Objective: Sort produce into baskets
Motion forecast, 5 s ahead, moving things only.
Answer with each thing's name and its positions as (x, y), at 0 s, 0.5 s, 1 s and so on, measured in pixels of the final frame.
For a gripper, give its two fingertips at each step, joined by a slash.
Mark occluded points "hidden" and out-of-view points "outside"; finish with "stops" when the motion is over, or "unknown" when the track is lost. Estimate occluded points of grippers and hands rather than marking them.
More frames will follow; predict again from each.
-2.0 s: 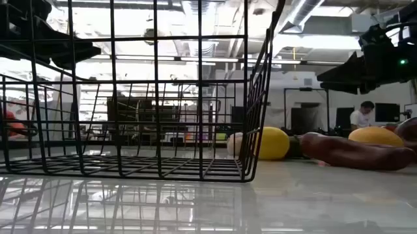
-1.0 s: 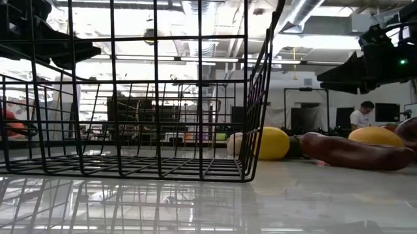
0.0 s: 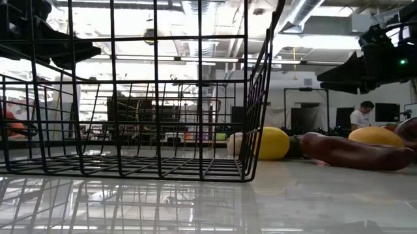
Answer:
robot's left gripper: (100, 51)/(93, 47) (100, 50)/(93, 46) (101, 43)/(93, 40) (93, 10)/outside (102, 30)/(98, 15) (112, 34)/(114, 24) (171, 26)/(174, 16) (226, 51)/(230, 42) (252, 89)/(256, 83) (241, 110)/(243, 110) (241, 108)/(237, 112)
robot's right gripper: (317, 80)/(321, 87) (317, 80)/(321, 87) (317, 80)/(321, 87) (317, 78)/(320, 86) (319, 73)/(317, 84) (318, 63)/(315, 79) (320, 70)/(315, 88) (320, 66)/(315, 84) (316, 74)/(313, 90) (323, 70)/(316, 88) (312, 72)/(309, 90)

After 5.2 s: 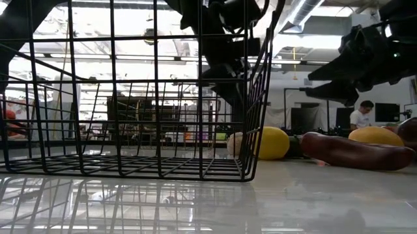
red chili pepper: hidden hidden hidden hidden hidden hidden hidden (275, 105) (246, 86) (191, 113) (164, 140)
white garlic bulb: (239, 144) (239, 144) (231, 144) (219, 144) stops
robot's left gripper: (246, 107)/(242, 111) (250, 108)/(241, 114) (242, 141)/(233, 148) (245, 137)/(236, 144) (252, 135)/(243, 141) (253, 134)/(248, 138) (250, 136)/(249, 136) (251, 106)/(251, 106) (219, 77)/(219, 77) (175, 81)/(175, 81) (186, 84)/(183, 84)

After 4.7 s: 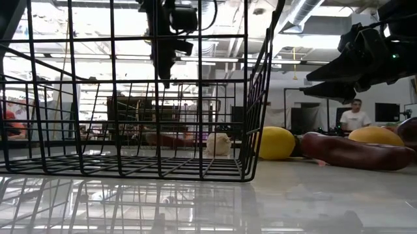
red chili pepper: (167, 140) (163, 140) (159, 140) (155, 140) (155, 140) (155, 140) (154, 140) (154, 139) (150, 140) stops
white garlic bulb: (219, 144) (219, 144) (219, 144) (219, 144) (219, 144) (219, 144) (218, 117) (218, 90) (209, 75) (191, 86) (180, 119)
gold wire basket: (168, 124) (164, 124) (159, 124) (155, 124) (155, 124) (155, 124) (155, 122) (155, 121) (159, 123) stops
robot's left gripper: (167, 88)/(168, 88) (206, 79)/(197, 81) (221, 89)/(208, 94) (222, 121)/(206, 127) (229, 121)/(212, 128) (230, 141)/(204, 150) (225, 143)/(212, 148) (235, 93)/(227, 98) (222, 64)/(219, 64) (188, 88)/(186, 90) (196, 103)/(193, 105)

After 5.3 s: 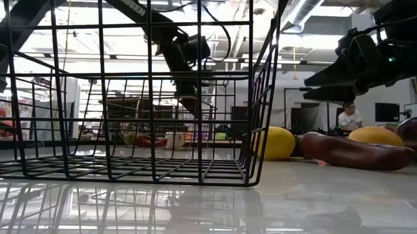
white garlic bulb: (175, 140) (183, 141) (184, 142) stops
robot's left gripper: (200, 113)/(199, 117) (198, 106)/(200, 112) (198, 99)/(200, 107) (203, 92)/(204, 100) (197, 109)/(196, 118) (202, 101)/(201, 111) (209, 79)/(210, 84) (221, 68)/(221, 71) (220, 74)/(220, 71) (226, 66)/(225, 63) (226, 75)/(225, 75)
robot's right gripper: (304, 83)/(303, 97) (304, 83)/(303, 97) (304, 83)/(303, 97) (304, 83)/(304, 97) (304, 83)/(303, 97) (305, 85)/(304, 98) (300, 92)/(302, 101) (276, 109)/(281, 113) (319, 126)/(318, 124) (383, 128)/(376, 126) (406, 144)/(396, 140)

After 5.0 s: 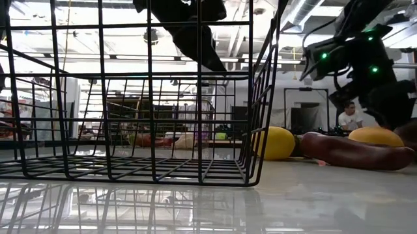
red tomato: hidden hidden (344, 105) (277, 58) (199, 84) (120, 109) (58, 129) (64, 131) (70, 133) stops
robot's left gripper: (226, 75)/(225, 75) (214, 46)/(214, 43) (188, 25)/(188, 22) (176, 27)/(176, 23) (175, 28)/(176, 25) (175, 28)/(177, 25) (174, 30)/(177, 27) stops
robot's right gripper: (406, 144)/(396, 140) (396, 144)/(385, 138) (349, 106)/(340, 104) (278, 53)/(275, 63) (236, 27)/(226, 47) (240, 18)/(224, 50) (261, 80)/(259, 82) (263, 124)/(271, 120) (263, 147)/(267, 144) (266, 138)/(267, 137) (266, 139)/(269, 138)

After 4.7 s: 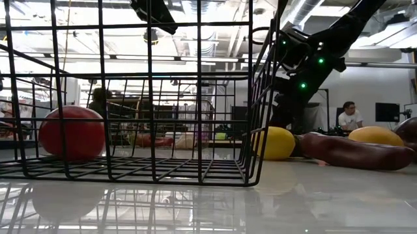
yellow banana: hidden hidden hidden (274, 96) (248, 21) (228, 23) (211, 48) (197, 90) (182, 132) (190, 140) (190, 140)
robot's left gripper: (174, 33)/(176, 30) (174, 33)/(176, 30) (174, 33)/(176, 30) (174, 33)/(176, 30) (175, 33)/(177, 30) (176, 32)/(178, 28) (176, 32)/(178, 28) (180, 20)/(184, 19) (166, 28)/(170, 33) (172, 36)/(175, 36) (203, 20)/(207, 13)
robot's right gripper: (265, 137)/(266, 136) (266, 140)/(269, 138) (268, 148)/(271, 146) (259, 102)/(261, 104) outside/(240, 12) (221, 7)/(216, 23) (211, 30)/(211, 36) (193, 39)/(196, 40) (185, 73)/(190, 74) (214, 63)/(217, 65) (264, 84)/(267, 87)

